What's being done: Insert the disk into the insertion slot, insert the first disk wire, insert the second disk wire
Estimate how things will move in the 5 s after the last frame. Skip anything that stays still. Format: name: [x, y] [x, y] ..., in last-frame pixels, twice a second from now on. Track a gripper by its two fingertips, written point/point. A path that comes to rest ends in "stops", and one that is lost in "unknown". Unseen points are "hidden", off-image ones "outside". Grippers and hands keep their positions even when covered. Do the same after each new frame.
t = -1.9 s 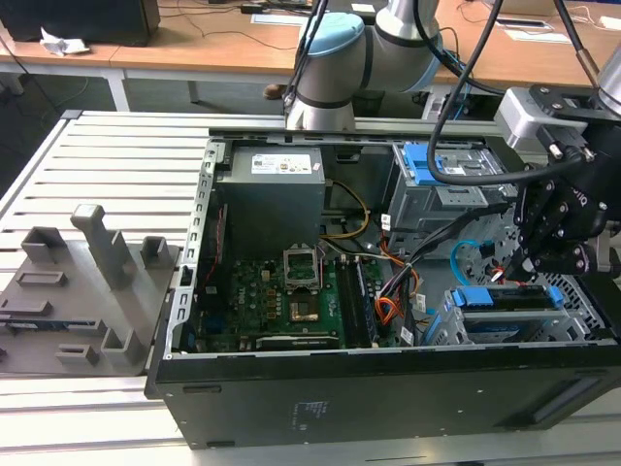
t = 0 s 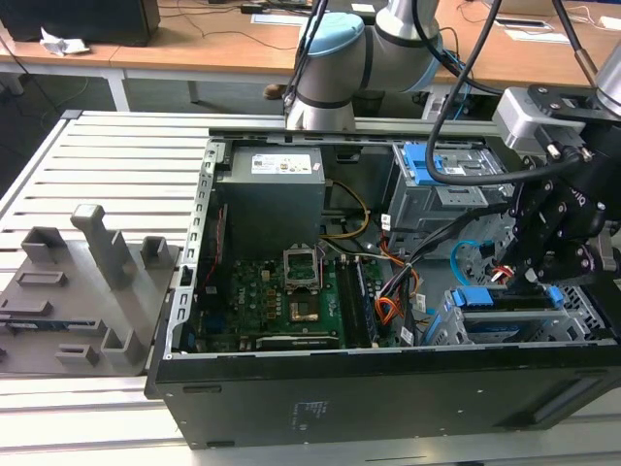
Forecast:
gripper: [511, 262]/[520, 283] [509, 262]/[522, 284] [508, 263]/[524, 285] [508, 264]/[524, 285] [508, 263]/[524, 286] [502, 252]/[533, 294] [508, 242]/[541, 284] [497, 233]/[528, 273] [490, 231]/[520, 270] [486, 236]/[516, 276] [483, 242]/[512, 281]

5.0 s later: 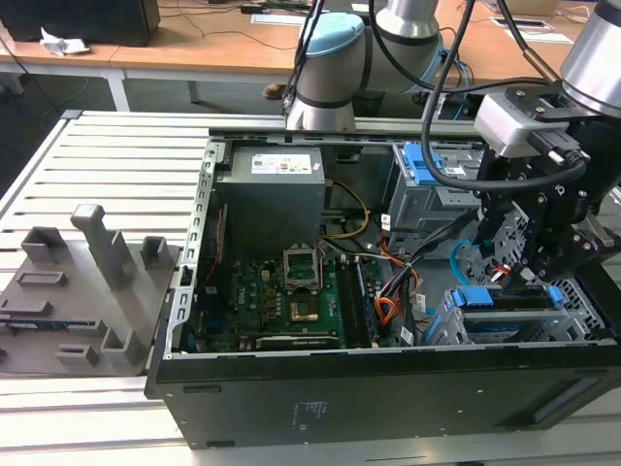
blue SATA cable with black connector: [466, 252] [466, 254] [467, 256] [469, 260] [473, 265] [475, 267] [476, 266] [480, 265] stops
gripper: [483, 242]/[512, 281] [486, 249]/[506, 275] [494, 260]/[497, 265] [494, 261]/[497, 266] [503, 279]/[507, 284] [504, 280]/[508, 285] [504, 280]/[507, 285] [510, 281]/[513, 286] stops

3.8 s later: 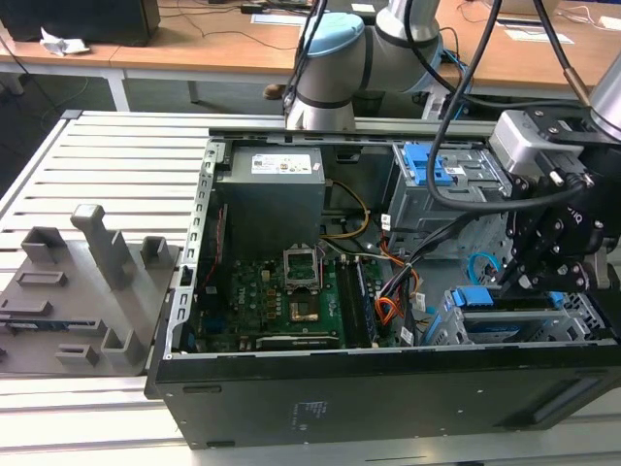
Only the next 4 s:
gripper: [511, 282]/[513, 288] [510, 278]/[513, 283] [513, 278]/[515, 283] [513, 280]/[515, 284] [512, 282]/[514, 287] [511, 283]/[514, 288] [510, 280]/[515, 291] [520, 265]/[526, 276] [529, 254]/[529, 255]

